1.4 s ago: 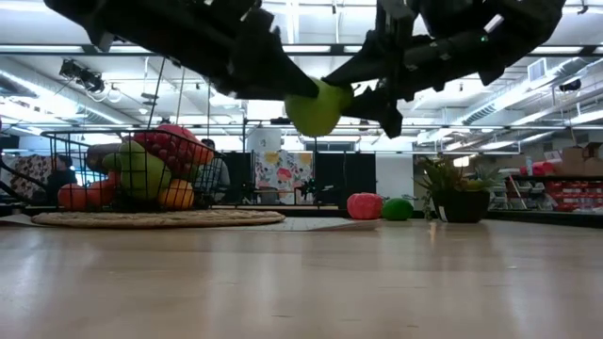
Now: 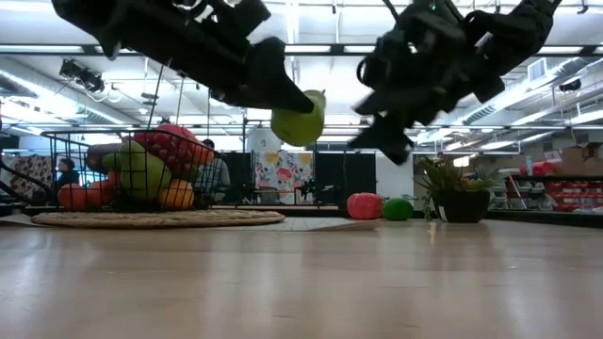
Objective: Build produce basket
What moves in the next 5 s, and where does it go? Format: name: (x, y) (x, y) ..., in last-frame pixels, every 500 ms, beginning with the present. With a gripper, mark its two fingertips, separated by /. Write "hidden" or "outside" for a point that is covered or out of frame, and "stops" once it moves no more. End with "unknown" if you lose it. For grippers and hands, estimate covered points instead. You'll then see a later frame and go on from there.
green pear: (299, 119) (255, 119) (212, 119) (169, 119) hidden hidden hidden hidden hidden hidden hidden
robot's left gripper: (291, 104)/(311, 103) (256, 74)/(278, 71) (203, 74)/(223, 78) (165, 111)/(186, 116) (158, 136)/(180, 148) (169, 128)/(189, 138) (180, 99)/(204, 100) (252, 90)/(275, 76) (307, 125)/(335, 110) (377, 72)/(404, 15) (365, 108)/(386, 89)
robot's right gripper: (352, 116)/(347, 146) (353, 149)/(353, 168) (330, 132)/(332, 143) (328, 127)/(331, 140) (329, 126)/(332, 141) (326, 121)/(330, 138) (335, 144)/(340, 155) (371, 140)/(379, 147) (482, 141)/(479, 157) (526, 121)/(524, 133) (552, 99)/(542, 118)

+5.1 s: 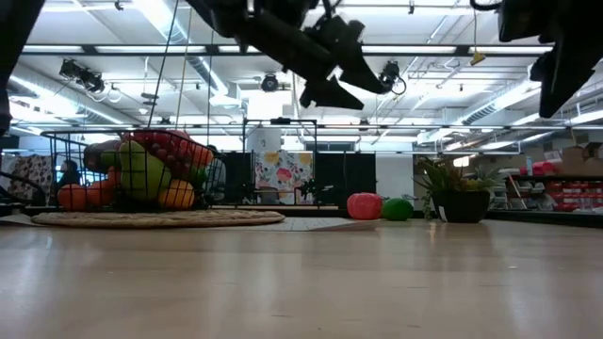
green lime: (397, 210) (397, 210) (397, 210) (397, 210) (397, 210) (396, 209) (394, 206) (383, 161) (370, 120) (367, 113) (369, 113)
robot's left gripper: (362, 108)/(382, 92) (352, 126)/(367, 116) (328, 145)/(339, 136) (321, 144)/(328, 133) (320, 138)/(325, 127) (324, 131)/(331, 122) (325, 136)/(332, 126) (336, 136)/(340, 126) (362, 115)/(363, 111) (369, 112)/(370, 113) (364, 116)/(366, 119)
robot's right gripper: (559, 97)/(548, 117) (489, 114)/(486, 118) (421, 161)/(422, 160) (391, 171)/(392, 166) (397, 196)/(394, 191) (400, 206)/(398, 200) (401, 220)/(400, 215) (386, 179)/(386, 179) (366, 116)/(364, 125) (359, 110)/(358, 121) (368, 116)/(366, 126)

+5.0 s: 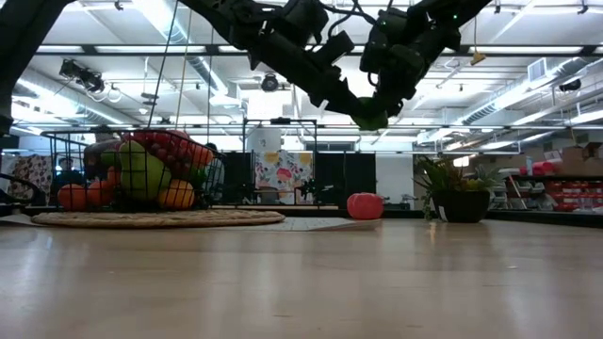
green lime: (369, 113) (352, 126) (335, 139) (286, 127) (223, 118) (216, 142) (211, 156) stops
robot's left gripper: (364, 116)/(366, 119) (347, 132)/(347, 137) (343, 135)/(344, 140) (285, 121)/(287, 127) (220, 115)/(227, 118) (199, 141)/(209, 144) (206, 152)/(216, 154) (203, 149)/(214, 152) (201, 123)/(213, 125) (241, 100)/(253, 98) (249, 97)/(260, 95)
robot's right gripper: (368, 116)/(366, 126) (386, 118)/(384, 124) (385, 111)/(384, 118) (379, 123)/(381, 129) (376, 161)/(379, 163) (374, 169)/(377, 170) (375, 169)/(377, 171) (367, 169)/(371, 170) (372, 192)/(377, 191) (365, 200)/(372, 199) (361, 202)/(370, 199)

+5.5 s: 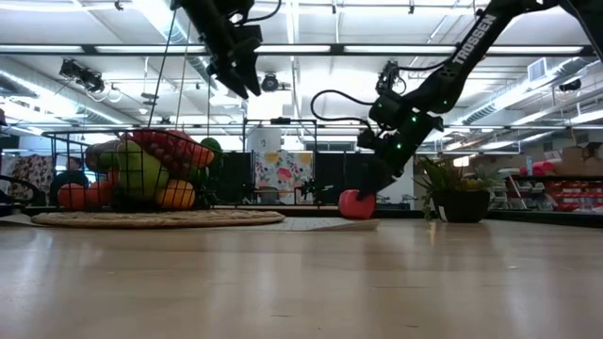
bumpy red-orange fruit: (357, 204) (347, 196) (334, 199) (377, 205) (388, 207) (384, 197) (345, 149) (318, 104) (308, 65) (306, 50) (299, 63)
robot's left gripper: (247, 98)/(259, 95) (243, 101)/(255, 98) (270, 87)/(271, 83) (270, 87)/(271, 83) (269, 88)/(271, 83) (269, 88)/(271, 83) (270, 87)/(270, 84) (281, 77)/(274, 74) (301, 53)/(289, 49) (307, 48)/(296, 45) (296, 61)/(290, 60)
robot's right gripper: (358, 199)/(365, 198) (349, 189)/(355, 189) (325, 98)/(326, 112) (355, 177)/(363, 174) (379, 195)/(390, 192) (383, 208)/(394, 203) (350, 174)/(360, 182) (313, 65)/(305, 96) (307, 31)/(292, 65) (302, 19)/(288, 53) (309, 37)/(299, 69)

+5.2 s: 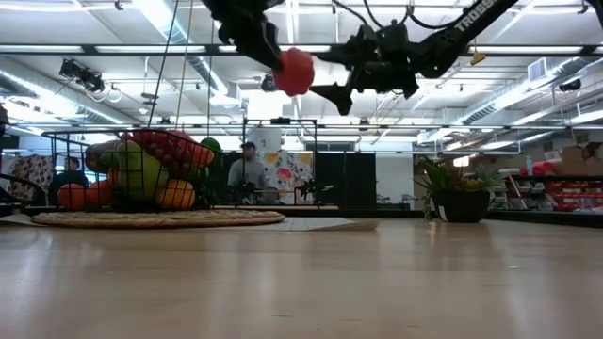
bumpy red-orange fruit: (293, 72) (236, 100) (193, 114) (184, 126) (182, 138) stops
robot's left gripper: (290, 69)/(284, 69) (237, 93)/(237, 95) (180, 103)/(191, 110) (177, 120)/(190, 128) (202, 111)/(215, 118) (281, 89)/(290, 76) (308, 127)/(315, 110) (332, 90)/(332, 59) (333, 76)/(330, 38) (332, 74)/(331, 36) (332, 70)/(329, 30)
robot's right gripper: (316, 54)/(308, 85) (323, 81)/(317, 109) (319, 84)/(314, 110) (321, 92)/(315, 117) (318, 104)/(320, 128) (369, 117)/(374, 132) (487, 120)/(492, 138) outside outside outside outside

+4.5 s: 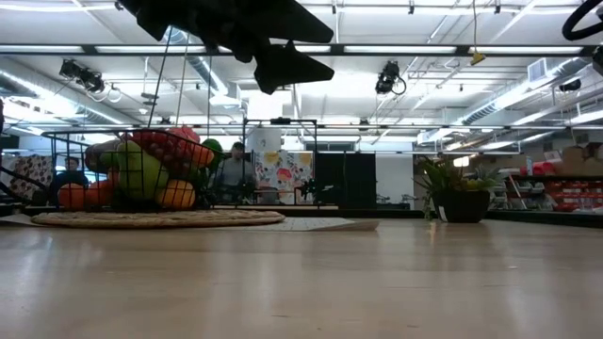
red apple with stem: hidden hidden (572, 135) (371, 154) (298, 170) (288, 183) (278, 196) (288, 198) (282, 199) stops
robot's left gripper: (332, 74)/(331, 36) (332, 70)/(329, 30) (326, 79)/(323, 39) (278, 120)/(272, 90) (262, 112)/(258, 85) (260, 118)/(262, 98) (267, 111)/(274, 92) (291, 99)/(288, 90) (289, 149)/(297, 153) (292, 148)/(301, 149) (279, 159)/(283, 164)
robot's right gripper: outside outside (577, 102)/(577, 103) (384, 124)/(384, 124) (315, 148)/(315, 148) (303, 167)/(304, 169) (318, 122)/(319, 138) (355, 101)/(359, 112) (367, 128)/(370, 139) (374, 132)/(377, 142) (373, 130)/(376, 141)

